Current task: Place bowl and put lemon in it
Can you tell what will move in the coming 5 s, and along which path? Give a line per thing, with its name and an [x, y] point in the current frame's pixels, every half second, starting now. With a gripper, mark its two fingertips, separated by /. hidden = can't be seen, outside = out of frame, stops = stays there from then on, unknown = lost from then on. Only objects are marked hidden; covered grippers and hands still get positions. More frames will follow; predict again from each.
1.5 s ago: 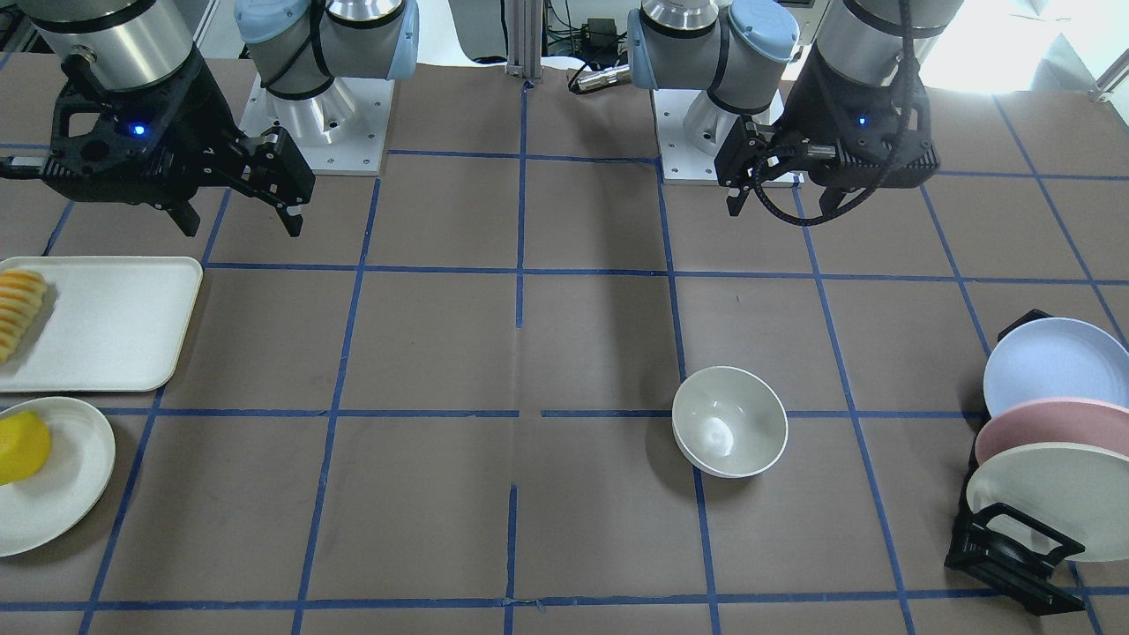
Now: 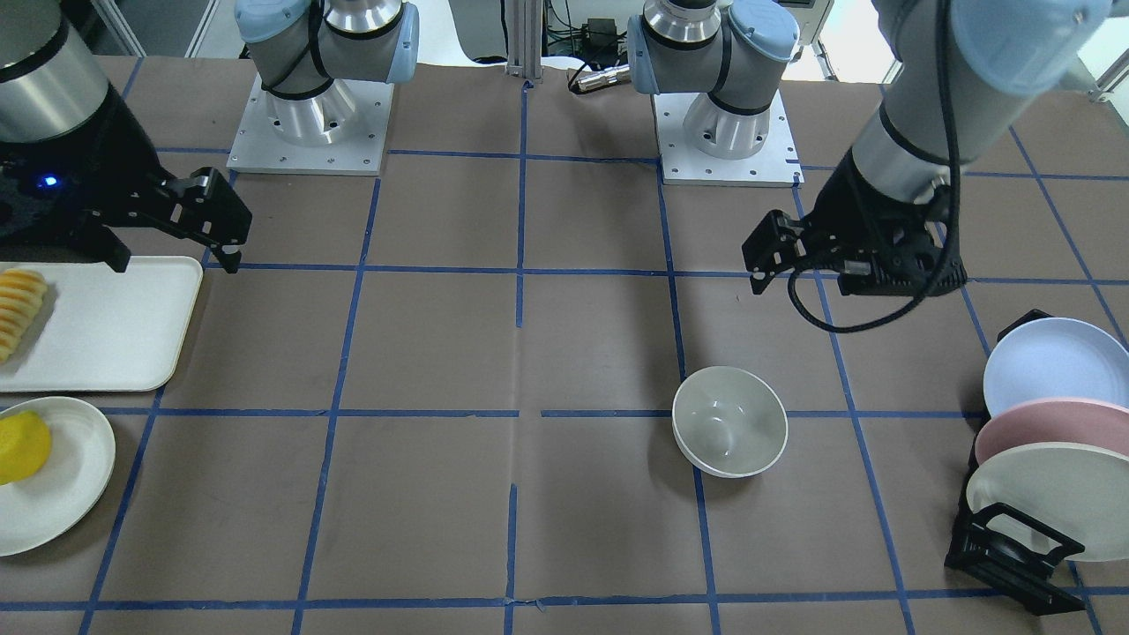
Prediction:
white bowl: [729, 422] [729, 422] [729, 422] [729, 422] [729, 422] [694, 416] [639, 407] [584, 398] [554, 398] [537, 403] [520, 407]
yellow lemon: [18, 446] [18, 446] [18, 446] [18, 446] [18, 446] [53, 432] [109, 409] [165, 386] [238, 381] [320, 387] [402, 393]
robot's left gripper: [838, 290]/[759, 289] [861, 374]/[790, 372] [836, 404]/[775, 397] [827, 428]/[768, 424] [808, 444]/[768, 441] [784, 444]/[777, 444] [774, 441]/[774, 441] [682, 412]/[682, 412] [577, 393]/[577, 393] [572, 401]/[572, 401] [591, 405]/[555, 410]
robot's right gripper: [229, 269]/[127, 267] [64, 355]/outside [5, 412]/outside [30, 433]/outside [62, 444]/outside [53, 441]/[4, 451] [57, 423]/[3, 432] [169, 384]/[111, 388] [320, 364]/[263, 363] [364, 359]/[309, 357] [430, 384]/[378, 384]

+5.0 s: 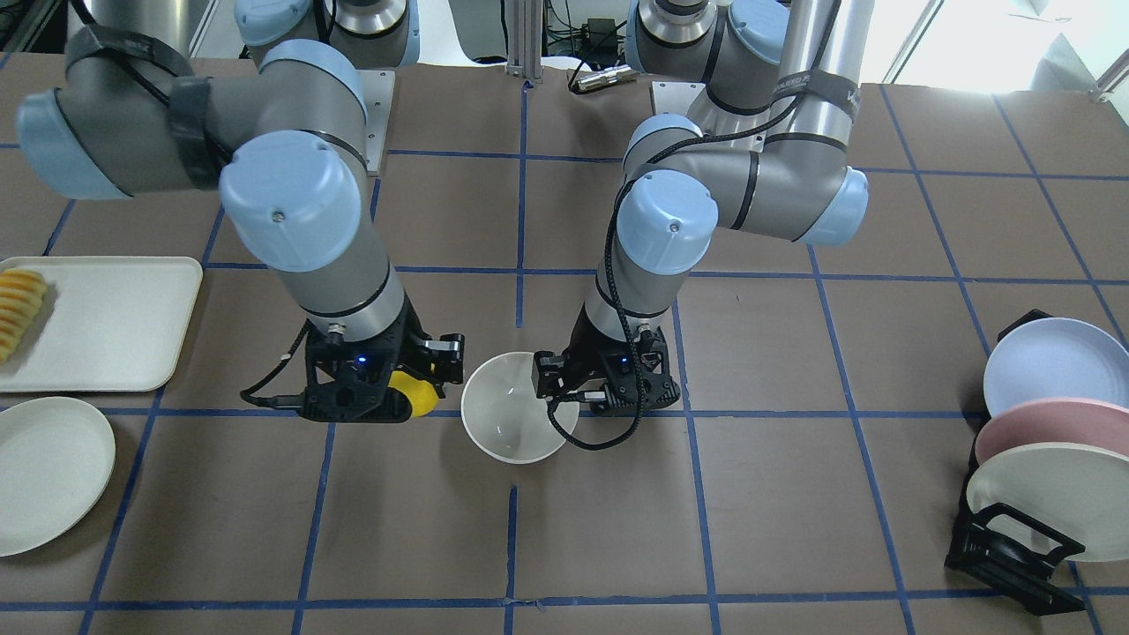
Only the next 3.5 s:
yellow lemon: [409, 393] [467, 406] [519, 418] stops
robot's left gripper: [597, 402]/[557, 407] [708, 331]/[633, 331] [781, 250]/[700, 242] [795, 219]/[712, 212] [821, 228]/[734, 222] stops
robot's right gripper: [437, 386]/[386, 386] [515, 411]/[468, 411] [537, 414]/[493, 416] [544, 407]/[493, 409] [533, 374]/[461, 377] [401, 279]/[313, 277] [349, 222]/[256, 225] [353, 207]/[263, 209]

